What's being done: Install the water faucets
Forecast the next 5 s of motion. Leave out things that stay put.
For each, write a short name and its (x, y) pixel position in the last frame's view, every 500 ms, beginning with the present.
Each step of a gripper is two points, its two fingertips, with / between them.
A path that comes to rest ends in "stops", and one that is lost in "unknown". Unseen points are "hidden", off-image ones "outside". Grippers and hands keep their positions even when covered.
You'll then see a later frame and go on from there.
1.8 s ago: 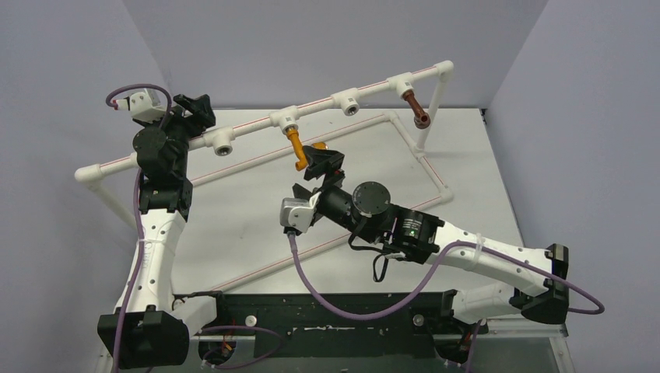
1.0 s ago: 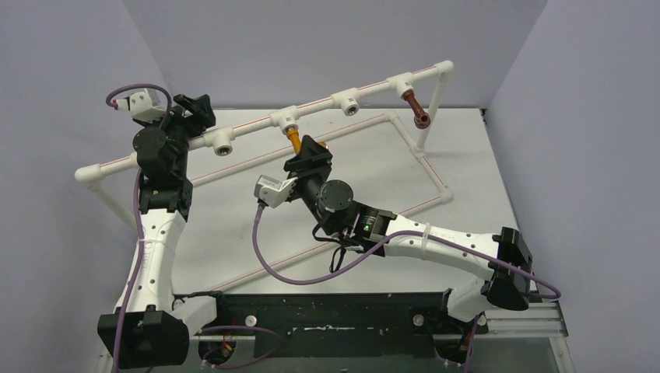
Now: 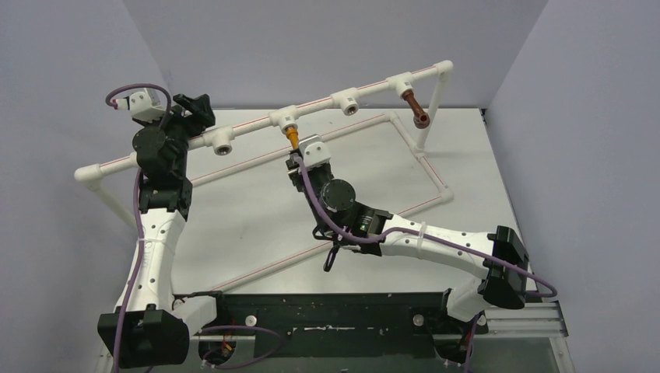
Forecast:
robot's right gripper: (296, 150)/(303, 147) (294, 148)/(301, 149) (293, 148)/(297, 151) (288, 146)/(295, 153) (299, 151)/(310, 163) (315, 156)/(335, 159) (313, 170)/(337, 144) (318, 174)/(327, 140) (298, 182)/(303, 152) (294, 174)/(302, 146) (308, 172)/(319, 141)

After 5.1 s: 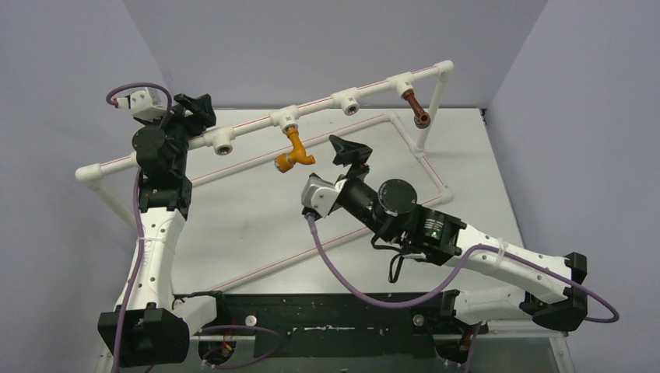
robot's right gripper: (312, 171)/(329, 137) (319, 171)/(345, 140) (329, 173)/(337, 140) (311, 169)/(299, 147) (301, 163)/(290, 147) (296, 154)/(293, 149) (293, 154)/(296, 148) (295, 149)/(303, 145) (302, 145)/(307, 146) (302, 145)/(306, 148) (313, 146)/(325, 158)

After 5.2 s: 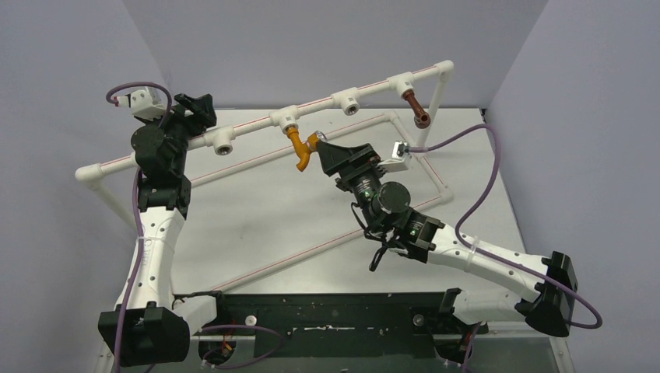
robot's right gripper: (321, 144)/(334, 154) (323, 148)/(348, 141) (321, 153)/(342, 120) (313, 176)/(310, 143) (313, 169)/(298, 148) (308, 161)/(293, 142) (303, 148)/(302, 144) (300, 151)/(303, 144) (296, 150)/(305, 147) (295, 149)/(301, 151) (293, 148)/(299, 154)

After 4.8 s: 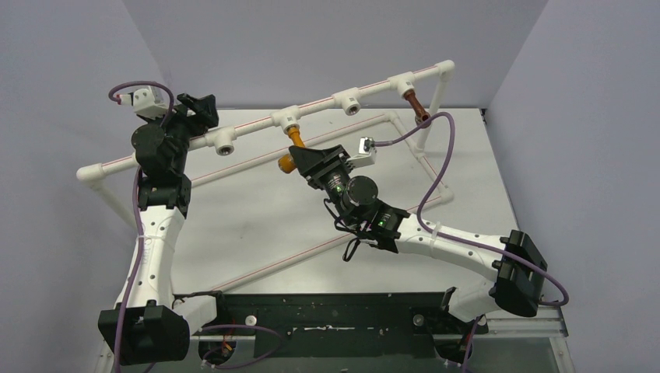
robot's right gripper: (295, 148)/(299, 152) (296, 149)/(307, 160) (319, 150)/(336, 156) (322, 153)/(351, 137) (316, 164)/(332, 127) (313, 179)/(302, 152) (309, 167)/(292, 149) (305, 155)/(293, 143) (297, 150)/(296, 145) (293, 147)/(300, 141) (297, 145)/(303, 146)

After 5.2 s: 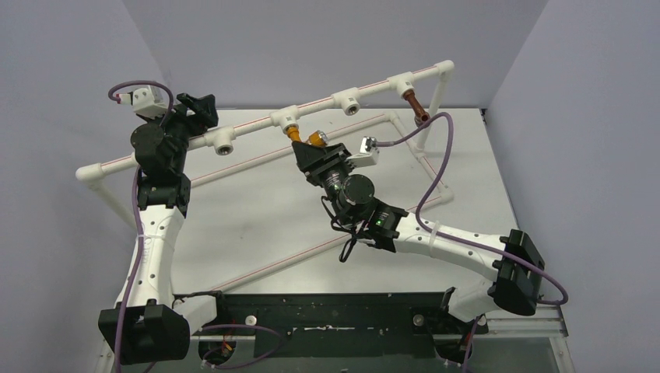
orange faucet: (304, 145) (305, 146) (305, 146) (309, 146) (317, 145) (324, 144) (324, 144) (324, 144) (325, 144) (324, 146) (321, 149)
white pipe frame: (289, 169) (289, 169) (289, 169) (291, 169) (298, 168) (304, 168) stops
brown faucet: (418, 111) (418, 111) (418, 111) (421, 111) (429, 111) (435, 111) stops
robot's left gripper: (193, 110)/(215, 103) (193, 110)/(215, 103) (193, 110)/(215, 103) (194, 110)/(217, 102) (205, 109)/(227, 102) (215, 107)/(238, 101) stops
robot's right gripper: (297, 145)/(301, 148) (297, 146)/(299, 150) (304, 158)/(317, 170) (330, 161)/(351, 161) (337, 156)/(369, 130) (316, 179)/(329, 141) (326, 177)/(319, 151) (331, 153)/(324, 134) (322, 144)/(322, 139) (321, 145)/(323, 140) (313, 148)/(321, 145)

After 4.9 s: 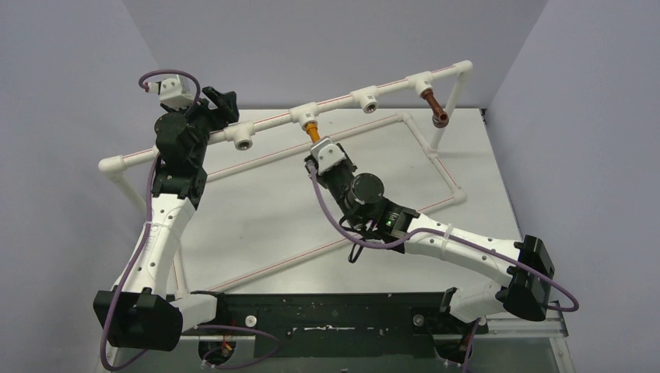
robot's right gripper: (315, 148)/(322, 143) (312, 147)/(318, 147) (313, 145)/(315, 148) (310, 147)/(315, 156) (337, 152)/(350, 162) (339, 155)/(368, 143) (334, 174)/(350, 140) (329, 166)/(326, 140) (322, 151)/(318, 134) (321, 145)/(321, 141) (317, 148)/(322, 142)

